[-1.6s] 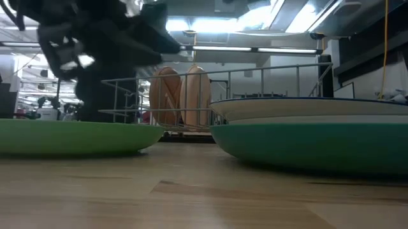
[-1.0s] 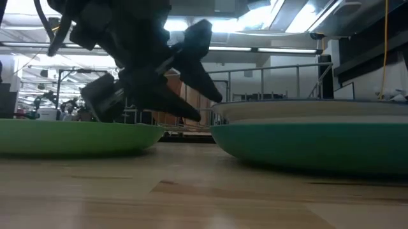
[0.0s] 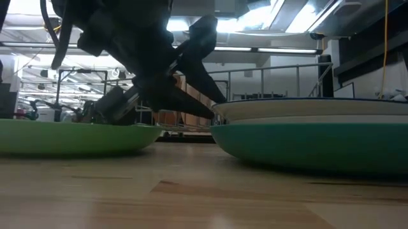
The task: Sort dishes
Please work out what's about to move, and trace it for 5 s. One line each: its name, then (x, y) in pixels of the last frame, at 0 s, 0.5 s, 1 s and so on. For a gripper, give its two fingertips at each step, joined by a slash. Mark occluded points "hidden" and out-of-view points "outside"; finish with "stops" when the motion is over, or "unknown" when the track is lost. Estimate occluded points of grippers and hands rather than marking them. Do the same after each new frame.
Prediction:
white plate with blue rim: (319, 113) (323, 108) (326, 102) (330, 97) (312, 67) (290, 30) (264, 9) (243, 12) (230, 33) (219, 59) (219, 63)
plain white plate: (326, 128) (329, 125) (332, 122) (335, 119) (328, 128) stops
robot's left gripper: (222, 109)/(212, 120) (232, 101)/(223, 111) (226, 120)/(225, 122) (233, 97)/(232, 97) (233, 41)/(233, 41) outside outside outside outside (224, 5)/(224, 5) (224, 10)/(224, 10)
robot's right gripper: outside outside outside outside outside outside outside outside outside (262, 17)/(263, 16) (259, 23)/(260, 22)

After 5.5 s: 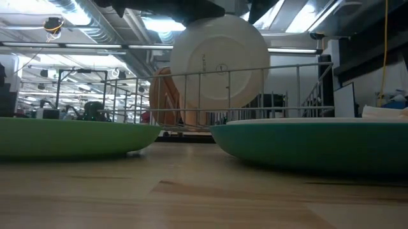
white plate with blue rim: (219, 63) (219, 63) (222, 66) (225, 70) (227, 67) (227, 54) (229, 48) (230, 42) (228, 17) (210, 7) (202, 36)
robot's left gripper: (224, 10)/(224, 10) (224, 9)/(224, 9) (224, 10)/(224, 10) (221, 20)/(220, 18) (214, 42)/(212, 40) (212, 43)/(211, 42) (215, 37)/(214, 37) (215, 36)/(215, 35) outside outside (186, 29)/(186, 28)
robot's right gripper: (250, 23)/(251, 23) (238, 27)/(240, 29) (234, 37)/(235, 41) (235, 40)/(235, 41) (235, 38)/(235, 38) (230, 16)/(230, 17) (225, 10)/(224, 13) outside outside outside outside

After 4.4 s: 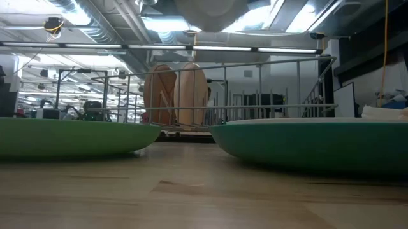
white plate with blue rim: (212, 1) (204, 30) (196, 59) (190, 73) (185, 81) hidden hidden hidden hidden hidden hidden
robot's left gripper: outside (184, 24)/(185, 23) (196, 44)/(197, 43) (193, 59)/(193, 58) (192, 73)/(193, 72) (189, 77)/(190, 77) (189, 82)/(191, 81) (190, 83)/(192, 82) (190, 72)/(195, 69) (193, 23)/(196, 19) outside
robot's right gripper: outside outside outside (245, 0)/(251, 3) (241, 12)/(247, 15) (241, 12)/(247, 15) (239, 9)/(245, 12) (239, 9)/(245, 12) (239, 9)/(245, 12) (239, 9)/(245, 11) (241, 10)/(245, 15)

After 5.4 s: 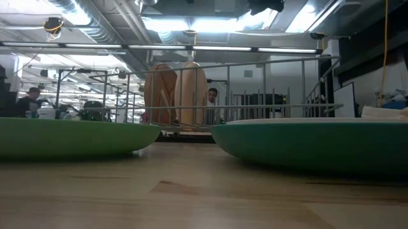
plain white plate: (326, 130) (326, 130) (326, 130) (326, 130) (326, 130) (326, 130) (318, 82) (310, 35) (285, 4) (244, 4) (235, 26)
teal plate: (341, 147) (341, 147) (341, 147) (341, 147) (341, 147) (341, 147) (335, 146) (329, 146) (325, 146) stops
robot's left gripper: outside outside (243, 30)/(229, 24) (273, 89)/(260, 87) (273, 111)/(262, 114) (278, 130)/(270, 136) (282, 125)/(281, 125) outside outside outside outside
robot's right gripper: (250, 9)/(252, 15) (248, 3)/(252, 11) outside outside outside outside outside outside outside outside outside

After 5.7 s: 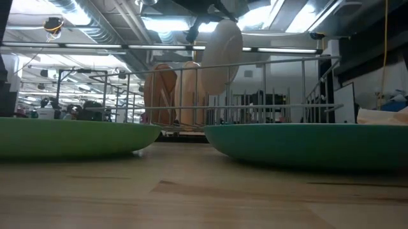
plain white plate: (222, 57) (225, 58) (228, 59) (224, 63) (221, 66) (217, 73) (213, 82) (210, 90) stops
robot's left gripper: (237, 24)/(237, 24) (243, 21)/(243, 21) (241, 23)/(241, 23) (236, 33)/(236, 33) (235, 34)/(235, 34) (223, 51)/(227, 46) (211, 63)/(218, 56) (210, 63)/(217, 57) (205, 57)/(212, 51) (181, 23)/(185, 16) (116, 24)/(117, 16)

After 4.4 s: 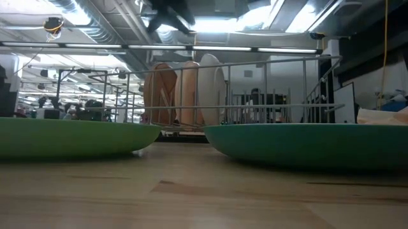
light green plate: (40, 137) (40, 137) (40, 137) (40, 137) (40, 137) (40, 137) (40, 137) (40, 137) (38, 137) (16, 135) (6, 135)
robot's left gripper: (189, 32)/(194, 25) (126, 23)/(128, 15) (103, 29)/(103, 22) (111, 55)/(116, 44) (126, 103)/(136, 94) (137, 112)/(142, 107) (131, 115)/(137, 111) (120, 122)/(134, 111) (92, 147)/(111, 139) (51, 138)/(66, 137) (50, 138)/(60, 138)
robot's right gripper: outside outside outside/(209, 3) (209, 3)/(208, 3) (244, 3)/(242, 3) outside outside stops

